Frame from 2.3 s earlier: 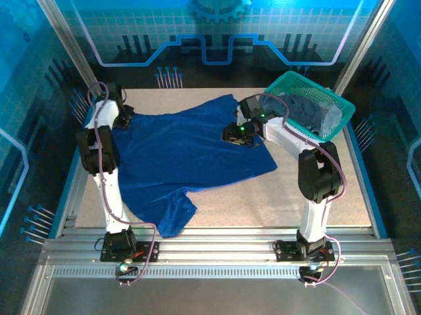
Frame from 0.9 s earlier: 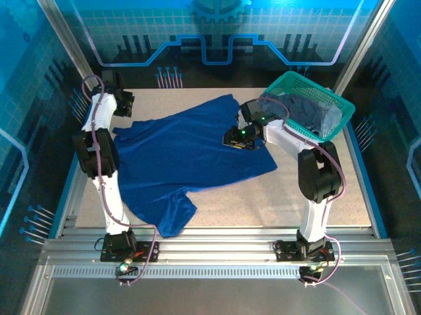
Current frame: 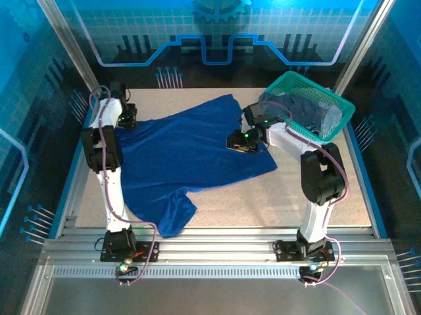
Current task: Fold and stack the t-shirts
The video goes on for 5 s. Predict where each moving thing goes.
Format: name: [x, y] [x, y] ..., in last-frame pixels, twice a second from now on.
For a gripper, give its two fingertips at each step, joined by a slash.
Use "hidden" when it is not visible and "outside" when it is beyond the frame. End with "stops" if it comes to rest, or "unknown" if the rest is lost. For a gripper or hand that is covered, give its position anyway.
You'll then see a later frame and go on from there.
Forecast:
blue t-shirt: [179, 157] [179, 157] [179, 157] [181, 155] [182, 154] [182, 154] [182, 154] [183, 154] [181, 150] stops
robot's left gripper: [133, 126]/[134, 119] [135, 123]/[135, 117] [138, 121]/[138, 115] [146, 106]/[146, 101] [150, 100]/[152, 91] [136, 110]/[138, 104] [142, 128]/[143, 123] [155, 115]/[157, 111] [165, 102]/[169, 93] [136, 150]/[143, 138] [138, 226]/[144, 216]
robot's right gripper: [229, 147]/[236, 149] [229, 147]/[236, 149] [229, 147]/[236, 149] [233, 149]/[241, 152] [234, 150]/[242, 152] [235, 143]/[242, 146] [236, 152]/[242, 154] [236, 163]/[242, 165] [231, 156]/[238, 160] [246, 157]/[257, 161] [245, 177]/[256, 181]

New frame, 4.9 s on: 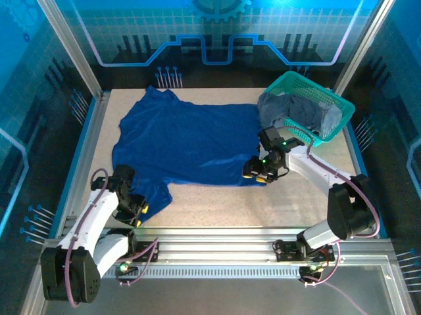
blue t-shirt: [180, 148] [180, 148] [180, 148] [180, 148] [180, 149] [180, 148] [182, 144] [183, 141] [183, 139] stops
robot's left gripper: [139, 222]/[144, 213] [138, 221]/[143, 212] [137, 209]/[138, 209] [135, 208]/[135, 208] [129, 205]/[129, 204] [125, 215]/[125, 215] [132, 158]/[132, 158] [132, 133]/[133, 133] [129, 129]/[129, 129] [126, 128]/[126, 128] [128, 124]/[128, 124]
robot's right gripper: [246, 176]/[257, 179] [245, 180]/[256, 183] [262, 185]/[273, 191] [260, 184]/[267, 188] [260, 179]/[261, 179] [266, 197]/[266, 197] [260, 170]/[261, 170] [256, 150]/[256, 150] [256, 146]/[257, 146] [257, 141]/[257, 141] [257, 141]/[257, 141]

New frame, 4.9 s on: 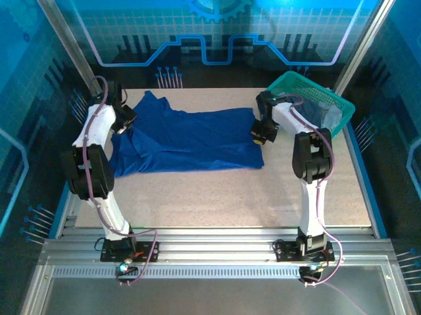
blue t-shirt: [183, 138] [183, 136] [183, 136] [184, 139] [185, 144] [187, 149] [189, 154] [191, 162] [193, 169] stops
robot's left gripper: [128, 125]/[129, 125] [123, 124]/[133, 116] [104, 179]/[108, 166] [116, 176]/[117, 165] [114, 167]/[114, 166] [109, 170]/[109, 170] [117, 196]/[117, 195] [119, 185]/[126, 174] [148, 190]/[153, 180] [157, 182]/[157, 182] [172, 154]/[172, 154]
robot's right gripper: [257, 142]/[257, 143] [251, 135]/[261, 139] [258, 157]/[270, 163] [258, 159]/[267, 166] [259, 161]/[260, 161] [265, 163]/[265, 163] [279, 184]/[279, 184] [276, 182]/[289, 187] [244, 169]/[256, 172] stops

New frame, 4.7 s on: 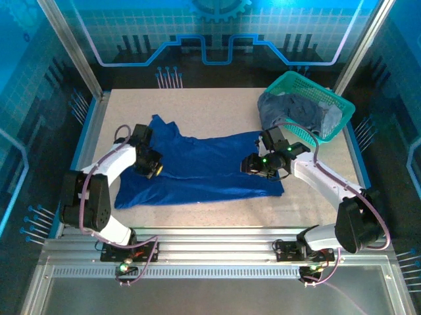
robot's left gripper: [159, 171]/[159, 171] [180, 151]/[180, 151] [168, 158]/[180, 155] [124, 194]/[128, 187] [130, 180]/[135, 174] [133, 172]/[133, 172] [122, 183]/[128, 176] [120, 205]/[126, 196] [121, 203]/[124, 196] [122, 196]/[122, 196] [116, 190]/[116, 190]
robot's right gripper: [243, 169]/[253, 172] [246, 168]/[255, 171] [249, 168]/[259, 172] [258, 180]/[266, 185] [262, 184]/[270, 188] [266, 183]/[274, 187] [269, 179]/[280, 183] [267, 182]/[277, 186] [267, 183]/[277, 187] [269, 185]/[278, 188] [271, 187]/[280, 189]

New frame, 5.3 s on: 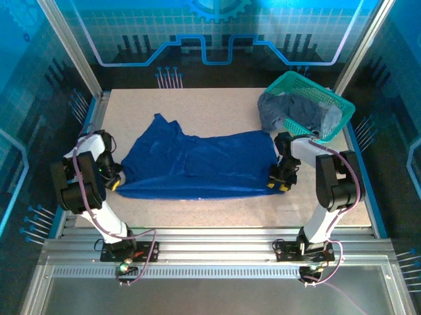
blue t-shirt: [195, 165] [197, 166] [198, 166] [198, 166] [198, 166] [197, 170] [193, 177] stops
robot's left gripper: [113, 189]/[113, 189] [110, 197]/[116, 190] [125, 184]/[130, 177] [150, 189]/[151, 188] [138, 192]/[138, 192] [131, 202]/[132, 201] [117, 154]/[123, 148] [144, 127]/[151, 119] [144, 124]/[151, 116] [150, 125]/[158, 119] [154, 124]/[154, 124]
robot's right gripper: [272, 187]/[280, 189] [272, 186]/[281, 189] [274, 185]/[283, 188] [271, 175]/[281, 177] [269, 182]/[278, 185] [268, 192]/[278, 194] [263, 155]/[272, 157] [260, 140]/[268, 141] [263, 140]/[265, 141] stops

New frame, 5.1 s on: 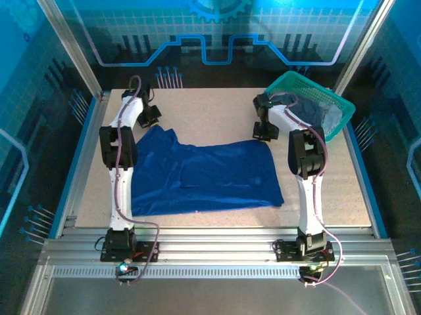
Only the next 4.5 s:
blue t-shirt: [193, 177] [194, 178] [195, 180] [196, 185] [195, 190] stops
robot's left gripper: [154, 124]/[154, 124] [150, 123]/[150, 123] [143, 149]/[143, 149] [124, 167]/[124, 167] [123, 198]/[123, 197] [120, 200]/[120, 200] [114, 196]/[120, 183] [120, 168]/[127, 160] [122, 171]/[128, 165] [126, 169]/[126, 168]
robot's right gripper: [264, 140]/[264, 140] [264, 138]/[265, 138] [269, 145]/[269, 145] [274, 155]/[274, 155] [274, 172]/[274, 173] [276, 173]/[276, 173] [273, 167]/[280, 170] [259, 170]/[264, 172] [259, 163]/[264, 165] [262, 164]/[267, 166]

